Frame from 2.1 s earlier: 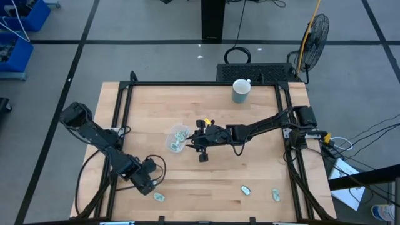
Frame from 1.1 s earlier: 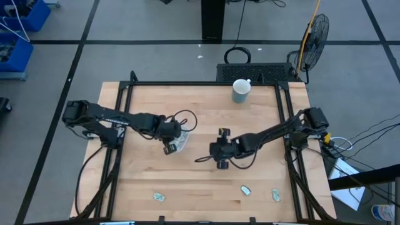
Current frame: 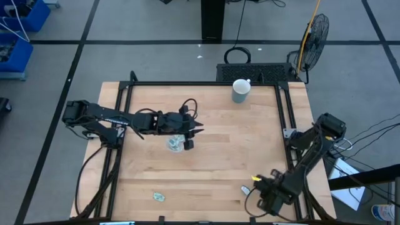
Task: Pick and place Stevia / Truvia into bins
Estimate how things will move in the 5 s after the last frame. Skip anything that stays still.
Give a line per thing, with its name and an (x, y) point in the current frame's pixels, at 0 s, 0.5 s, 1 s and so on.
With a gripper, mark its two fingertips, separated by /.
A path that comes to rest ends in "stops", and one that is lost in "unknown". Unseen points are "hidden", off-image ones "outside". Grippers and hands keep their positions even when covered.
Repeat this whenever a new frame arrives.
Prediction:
green and white sweetener packet: hidden hidden hidden (221, 153) (198, 143) (180, 136) stops
robot's left gripper: (203, 125)/(203, 129) (202, 119)/(203, 123) (201, 116)/(202, 120) (190, 98)/(193, 102) (168, 97)/(171, 100) (167, 102)/(170, 105) (170, 112)/(172, 116) (157, 176)/(156, 179) (160, 199)/(160, 203) (164, 195)/(164, 199) (169, 189)/(168, 193)
robot's right gripper: (263, 194)/(265, 190) (274, 193)/(277, 189) (274, 189)/(275, 187) (240, 168)/(241, 168) (194, 136)/(194, 136) (175, 133)/(175, 133) (175, 138)/(175, 134) (188, 145)/(188, 140) (204, 136)/(204, 132) (215, 132)/(216, 127) (216, 132)/(216, 127)

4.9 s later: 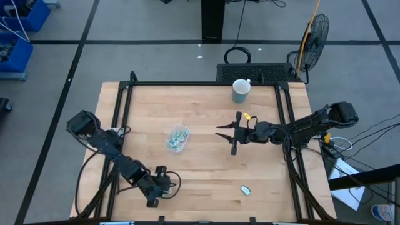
green and white sweetener packet: hidden (168, 191) (168, 190) (169, 191) hidden (181, 133) (182, 134) (184, 134) (184, 136) (181, 138) (179, 140)
green and white sweetener packet: (246, 190) (246, 190) (246, 190) (246, 190) (246, 190) (246, 190) (246, 190) (246, 190) (240, 184) (230, 174) (221, 164)
robot's left gripper: (169, 190)/(168, 194) (172, 185)/(171, 189) (172, 185)/(171, 189) (170, 186)/(170, 190) (179, 168)/(179, 168) (176, 139)/(176, 139) (181, 134)/(182, 139) (193, 129)/(193, 134) (193, 129)/(193, 135) (193, 129)/(193, 135) (188, 111)/(190, 116)
robot's right gripper: (216, 132)/(216, 127) (216, 132)/(216, 128) (216, 133)/(216, 128) (216, 136)/(216, 131) (216, 137)/(216, 132) (223, 150)/(223, 145) (230, 170)/(229, 165) (238, 190)/(237, 185) (245, 189)/(244, 184) (242, 188)/(242, 187) (221, 162)/(221, 162)

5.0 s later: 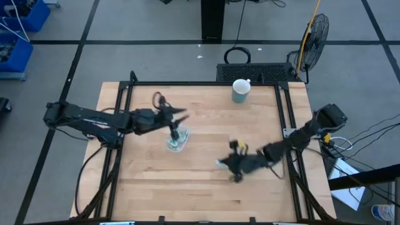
green and white sweetener packet: (221, 164) (186, 145) (179, 140) stops
robot's left gripper: (188, 111)/(190, 116) (179, 101)/(182, 106) (178, 103)/(181, 108) (176, 102)/(179, 107) (156, 97)/(159, 102) (144, 108)/(146, 113) (155, 117)/(157, 121) (151, 118)/(152, 123) (156, 124)/(156, 129) stops
robot's right gripper: (221, 162)/(221, 162) (186, 142)/(186, 142) (177, 134)/(177, 133) (182, 136)/(182, 132) (219, 123)/(221, 118) (244, 134)/(245, 129) (248, 139)/(248, 135) stops

